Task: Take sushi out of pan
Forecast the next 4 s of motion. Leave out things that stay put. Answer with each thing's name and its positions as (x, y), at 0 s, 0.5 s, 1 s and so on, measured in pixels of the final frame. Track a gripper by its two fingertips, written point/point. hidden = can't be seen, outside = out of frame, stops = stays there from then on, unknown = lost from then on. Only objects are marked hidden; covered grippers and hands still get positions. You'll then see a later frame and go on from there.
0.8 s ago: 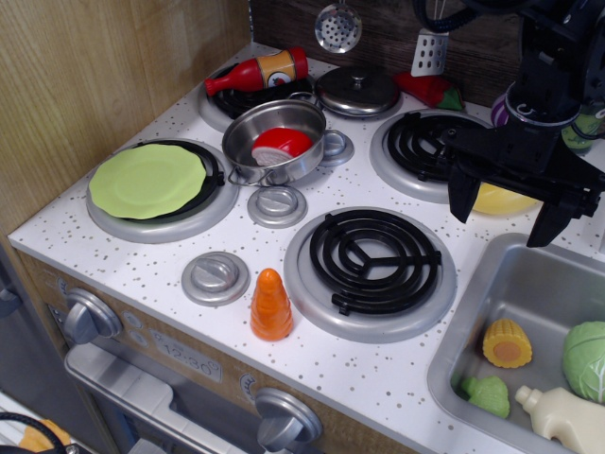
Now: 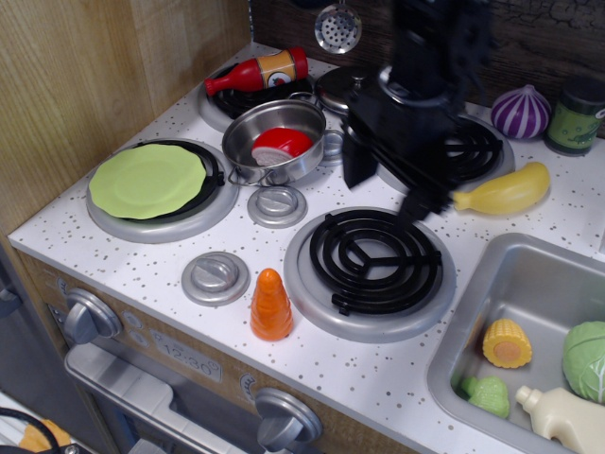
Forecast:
red and white sushi: (281, 148) (281, 148) (281, 148) (281, 148) (279, 148) (280, 140) (258, 113) (194, 137) (156, 151)
black gripper: (352, 186)/(401, 228) (321, 152)/(345, 191) (291, 118)/(290, 153) (276, 113)/(261, 150) (277, 127)/(258, 166) (276, 134)/(260, 162) (247, 113)/(233, 135) (191, 130)/(177, 151) (157, 140)/(144, 161)

